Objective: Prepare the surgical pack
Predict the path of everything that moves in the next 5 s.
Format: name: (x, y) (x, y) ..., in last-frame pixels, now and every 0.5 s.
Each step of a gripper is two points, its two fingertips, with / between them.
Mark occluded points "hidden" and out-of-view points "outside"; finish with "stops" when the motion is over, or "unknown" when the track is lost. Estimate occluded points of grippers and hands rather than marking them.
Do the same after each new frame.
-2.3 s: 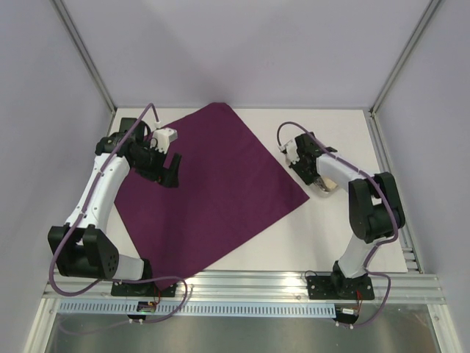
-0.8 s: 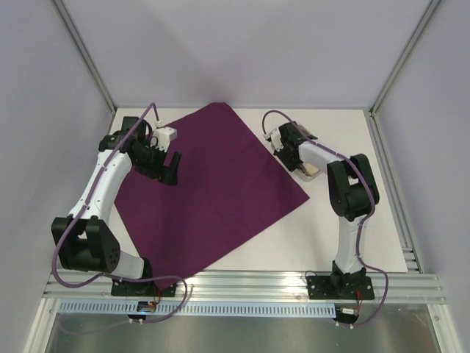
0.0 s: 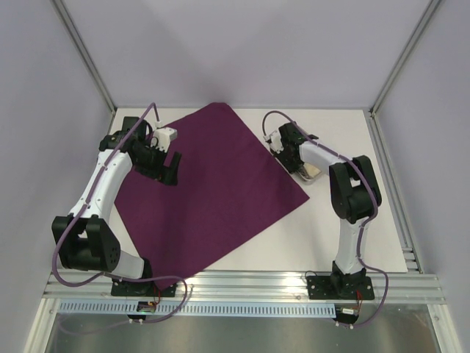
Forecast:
purple cloth: (204, 190) (204, 190) (204, 190) (204, 190) (204, 190) (204, 190) (204, 190) (204, 190) (204, 190) (214, 191) (236, 193)
metal tray of surgical supplies: (297, 152) (273, 155) (235, 160) (202, 185) (199, 187) (197, 188) (197, 188) (197, 188) (197, 188) (210, 188) (239, 189)
robot's left gripper: (157, 175)/(176, 183) (157, 175)/(177, 183) (137, 177)/(158, 180) (129, 183)/(151, 185) stops
robot's right gripper: (292, 170)/(292, 170) (285, 171)/(285, 171) (233, 182)/(233, 182) (204, 208)/(204, 208) (198, 208)/(200, 197) (194, 203)/(197, 186) (284, 171)/(305, 169) (294, 192)/(311, 195) (297, 197)/(304, 198) (317, 187)/(317, 187) (343, 170)/(363, 185)

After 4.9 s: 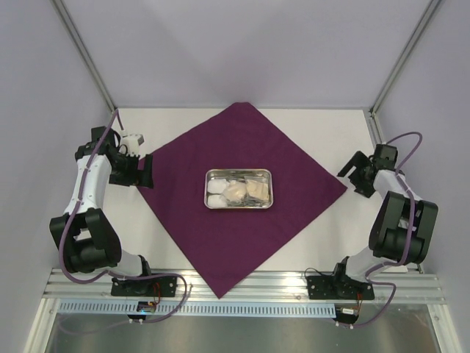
metal tray of surgical supplies: (239, 189) (239, 189) (239, 189) (239, 190) (236, 190) (232, 193) (230, 197) stops
robot's left gripper: (130, 185)/(153, 187) (131, 187)/(153, 189) (132, 191)/(154, 192) (133, 190)/(155, 192) (133, 190)/(155, 192) (133, 190)/(155, 191) (133, 190)/(155, 191) (133, 190)/(154, 192) (130, 192)/(153, 195) stops
robot's right gripper: (339, 175)/(354, 189) (273, 178)/(294, 175) (268, 190)/(274, 189) (268, 192)/(269, 192) (266, 195)/(267, 195) (264, 196)/(265, 196) (262, 203)/(262, 203) (245, 198)/(268, 195) (243, 298)/(243, 271) (235, 284)/(233, 271) (234, 283)/(233, 273)

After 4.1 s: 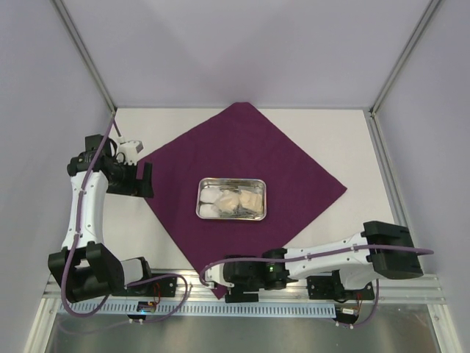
purple cloth: (236, 193) (236, 192) (236, 191) (236, 189) (236, 185) (235, 176) (235, 171) (235, 168) stops
robot's left gripper: (130, 193)/(153, 195) (129, 194)/(153, 196) (129, 192)/(153, 195) (130, 192)/(153, 195) (130, 189)/(153, 191) (142, 172)/(163, 177) (164, 154)/(182, 161) (183, 147)/(199, 155) (193, 148)/(209, 157) (193, 153)/(209, 162) (190, 143)/(207, 152)
robot's right gripper: (243, 293)/(241, 269) (234, 283)/(233, 273) (234, 281)/(233, 273) (233, 257)/(233, 257) (234, 241)/(234, 241) (245, 179)/(245, 179) (247, 153)/(247, 153) (249, 151)/(249, 151) (247, 154)/(256, 154) (243, 142)/(244, 142) (245, 149)/(246, 149)

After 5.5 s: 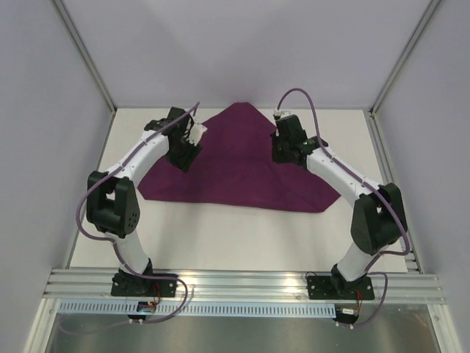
purple cloth: (236, 167) (236, 167) (236, 167) (236, 167) (236, 167) (236, 167) (236, 167) (238, 167) (245, 165) (253, 166) (254, 167)
robot's left gripper: (176, 164)/(187, 171) (181, 183)/(191, 190) (171, 177)/(182, 184) (164, 191)/(176, 197) (127, 169)/(147, 171) (123, 176)/(142, 174) (137, 173)/(137, 173) (144, 170)/(144, 170) (188, 144)/(188, 144) (240, 152)/(240, 152) (256, 170)/(256, 170)
robot's right gripper: (275, 158)/(275, 158) (279, 197)/(279, 197) (286, 186)/(286, 186) (297, 205)/(297, 205) (323, 188)/(325, 190) (328, 199)/(336, 203) (326, 199)/(334, 203) (325, 199)/(332, 203) (298, 191)/(305, 194) (273, 186)/(279, 188) (270, 183)/(276, 186)

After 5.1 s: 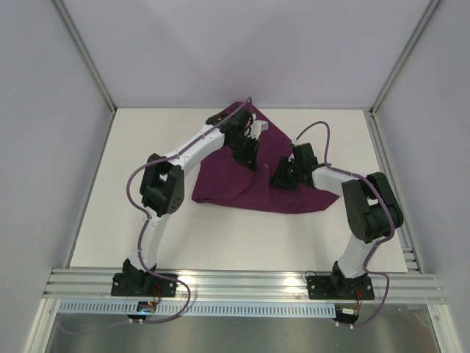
purple cloth: (254, 167) (254, 167) (254, 167) (255, 167) (256, 166) (256, 166) (256, 166) (252, 165) (247, 163) (237, 160) (236, 160)
robot's left gripper: (256, 170)/(256, 170) (249, 168)/(260, 173) (206, 151)/(215, 156) (195, 190)/(201, 193) (196, 201)/(204, 206) (190, 187)/(202, 194) (194, 176)/(206, 183) (193, 176)/(205, 183) (187, 181)/(197, 186) (193, 182)/(201, 186) (194, 181)/(201, 184)
robot's right gripper: (270, 183)/(276, 185) (275, 176)/(286, 179) (268, 157)/(282, 161) (265, 172)/(266, 172) (264, 170)/(270, 171) (317, 153)/(333, 161) (338, 182)/(347, 188) (337, 183)/(337, 183) (288, 161)/(288, 161) (224, 155)/(224, 155) (215, 164)/(215, 164)

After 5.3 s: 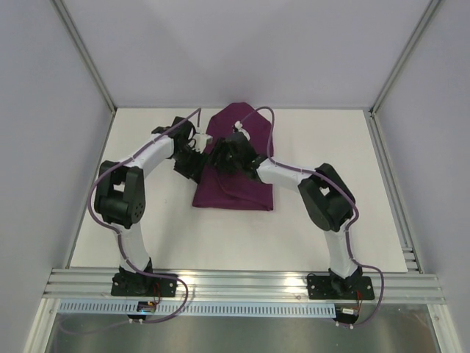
purple cloth: (236, 160) (236, 160) (236, 160) (234, 165) (232, 176) (228, 191) (228, 191) (228, 191) (228, 191) (228, 189) (228, 185)
robot's left gripper: (190, 177)/(200, 182) (188, 152)/(203, 158) (194, 169)/(207, 172) (204, 173)/(204, 173) (199, 194)/(199, 194) (188, 185)/(194, 188) (202, 177)/(203, 177) (199, 165)/(204, 166) (196, 152)/(206, 153) (205, 153)/(205, 153) (199, 142)/(199, 142)
robot's right gripper: (205, 161)/(216, 166) (233, 133)/(249, 138) (260, 177)/(273, 182) (261, 183)/(265, 184) (260, 200)/(264, 201) (264, 172)/(273, 174) (260, 177)/(260, 177) (262, 155)/(267, 157) (261, 149)/(268, 152) (261, 154)/(261, 154) (265, 143)/(265, 143)

